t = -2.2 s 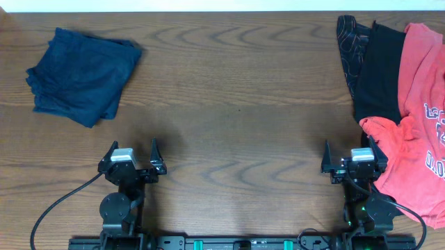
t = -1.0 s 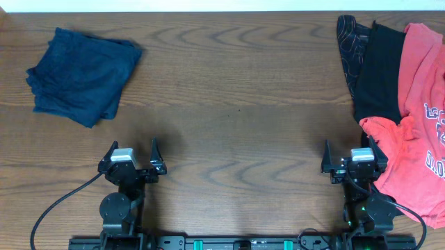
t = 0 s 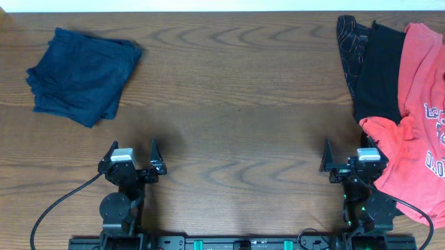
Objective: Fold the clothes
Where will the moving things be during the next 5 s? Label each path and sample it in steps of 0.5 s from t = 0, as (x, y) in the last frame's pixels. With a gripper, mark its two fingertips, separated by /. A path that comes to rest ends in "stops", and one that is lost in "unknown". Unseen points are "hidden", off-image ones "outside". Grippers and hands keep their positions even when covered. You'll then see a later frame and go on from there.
red soccer t-shirt: (416, 135) (416, 135) (416, 135) (416, 135) (416, 135) (415, 129) (380, 119) (339, 126) (327, 133) (316, 128) (292, 118)
black garment: (391, 118) (391, 118) (391, 118) (391, 118) (391, 118) (391, 118) (392, 119) (391, 120) (389, 121) (388, 122) (381, 123)
dark line-patterned garment: (357, 57) (357, 57) (357, 57) (357, 57) (357, 57) (357, 57) (357, 57) (354, 54) (352, 53) stops
robot's left gripper: (118, 143)/(154, 140) (112, 134)/(151, 130) (121, 123)/(159, 122) (124, 125)/(161, 124) (124, 125)/(161, 124) (124, 124)/(161, 123) (124, 125)/(161, 124) (124, 125)/(162, 124) (157, 120)/(186, 112) (221, 155)/(236, 143) (168, 73)/(168, 73)
robot's right gripper: (327, 139)/(367, 138) (336, 131)/(377, 134) (353, 97)/(391, 105) (402, 108)/(429, 126) (414, 123)/(414, 123) (423, 111)/(423, 111) (353, 69)/(353, 69) (261, 84)/(268, 76) (330, 79)/(358, 83) (349, 93)/(378, 101) (350, 93)/(378, 102)

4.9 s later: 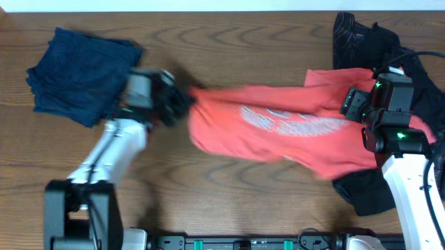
red soccer t-shirt: (306, 124) (253, 101) (249, 101) (249, 101) (238, 99) (222, 108) stops
black garment: (386, 122) (369, 125) stops
robot's left gripper: (194, 98)/(194, 97) (154, 102)/(171, 79) (229, 147)/(255, 132) (243, 157)/(251, 151) (204, 144)/(205, 144) (139, 154)/(160, 127) (177, 174)/(200, 152) (184, 169)/(200, 151) (194, 166)/(208, 153) (202, 160)/(203, 160) (166, 160)/(166, 159)
robot's right gripper: (350, 93)/(378, 102) (351, 98)/(371, 102) (341, 106)/(361, 110) (341, 106)/(361, 111) (341, 107)/(362, 111) (343, 108)/(364, 112) (343, 109)/(363, 114) (342, 111)/(363, 116) (342, 112)/(363, 117) (342, 113)/(363, 117) (347, 114)/(355, 116)

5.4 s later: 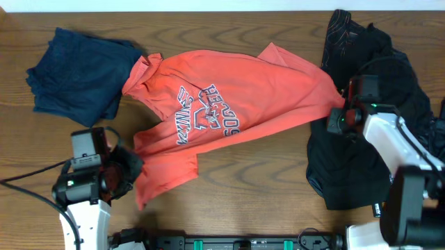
red soccer t-shirt: (220, 108) (216, 109) (216, 109) (216, 109) (214, 111) (209, 115) (209, 115) (209, 115) (209, 115) (208, 114) (219, 114)
black garment: (369, 125) (369, 118) (391, 124) stops
dark line-patterned garment: (343, 48) (343, 46) (357, 56) stops
robot's left gripper: (136, 166)/(136, 165) (120, 166)/(121, 166) (119, 167)/(120, 166) (120, 168)/(120, 167) (120, 168)/(120, 167) (120, 168)/(120, 167) (120, 168)/(120, 167) (119, 168)/(120, 167) (119, 168)/(120, 167) (120, 168)/(120, 167) (103, 128)/(103, 128)
robot's right gripper: (337, 126)/(337, 126) (344, 115)/(344, 115) (380, 115)/(386, 120) (308, 106)/(326, 107) (309, 133)/(309, 133) (319, 86)/(332, 89) (315, 111)/(329, 114) (306, 108)/(318, 111) (309, 111)/(309, 111) (317, 110)/(317, 110) (362, 68)/(362, 68)

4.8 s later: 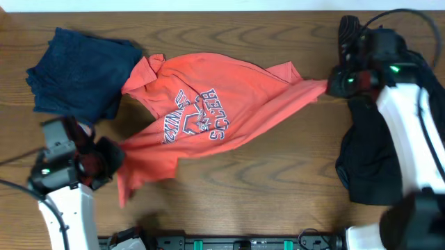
red soccer t-shirt: (207, 113) (237, 114) (257, 110) (236, 75) (222, 18) (237, 69) (244, 93) stops
black garment: (389, 124) (389, 124) (389, 124) (389, 124) (389, 124) (389, 124) (389, 124) (389, 124) (389, 124) (408, 133) (417, 138)
dark line-patterned garment: (357, 53) (357, 53) (357, 53) (357, 53) (357, 53) (357, 53) (357, 53) (357, 53) (357, 53) (375, 69) (383, 76)
robot's left gripper: (118, 157)/(118, 156) (80, 95)/(80, 94) (79, 75)/(80, 74) outside outside (145, 123)/(146, 123) (150, 167)/(151, 167) (145, 160)/(145, 160) stops
robot's right gripper: (333, 84)/(333, 84) (415, 64)/(415, 64) (417, 55)/(417, 55) (386, 10)/(386, 10) outside (365, 109)/(365, 109) (351, 148)/(351, 148) (363, 97)/(364, 98) (363, 104)/(363, 104) (422, 124)/(422, 124) (391, 98)/(401, 106)

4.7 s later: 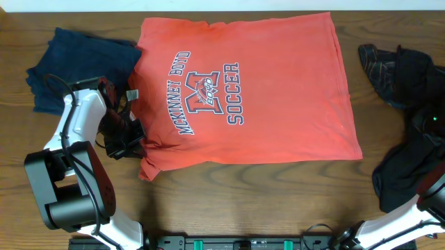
red soccer t-shirt: (245, 93) (245, 93) (249, 95) (256, 98) (263, 100) (264, 98) (262, 93) (261, 91) (261, 91) (261, 91) (261, 98)
robot's left gripper: (145, 156)/(145, 156) (145, 156)/(145, 156) (145, 156)/(145, 156) (145, 156)/(145, 156) (150, 157)/(151, 157) (149, 154)/(149, 154) (144, 107)/(145, 106) (151, 98)/(152, 97) (143, 100)/(161, 90) (133, 130)/(159, 118) (148, 140)/(149, 140)
robot's right gripper: (416, 118)/(418, 121) (376, 116)/(390, 126) (353, 149)/(364, 160) (358, 150)/(358, 150) (394, 145)/(394, 145) (423, 155)/(423, 155) (403, 112)/(403, 112) (389, 95)/(389, 95) (376, 88)/(384, 95) (363, 121)/(377, 134) (369, 136)/(369, 136)

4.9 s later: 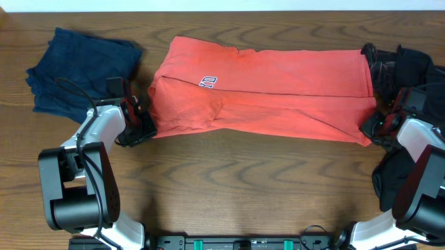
red soccer t-shirt: (261, 91) (261, 117) (259, 120) (259, 120) (259, 120) (259, 121) (259, 122) (259, 122) (259, 122) (259, 122) (261, 128)
robot's left gripper: (145, 138)/(151, 135) (142, 167)/(142, 166) (117, 130)/(146, 114) (142, 83)/(170, 74) (160, 68)/(185, 63) (180, 71)/(181, 71) (172, 77)/(173, 77) (171, 77)/(172, 77) (171, 78)/(172, 78) (171, 80)/(172, 80) (167, 102)/(167, 102)
robot's right gripper: (369, 133)/(369, 133) (377, 151)/(377, 151) (385, 111)/(399, 124) (371, 109)/(387, 120) (371, 110)/(386, 120) (375, 113)/(382, 118) (364, 94)/(381, 102) (351, 79)/(369, 85) (349, 72)/(364, 77) (357, 76)/(357, 76) (379, 83)/(379, 83)

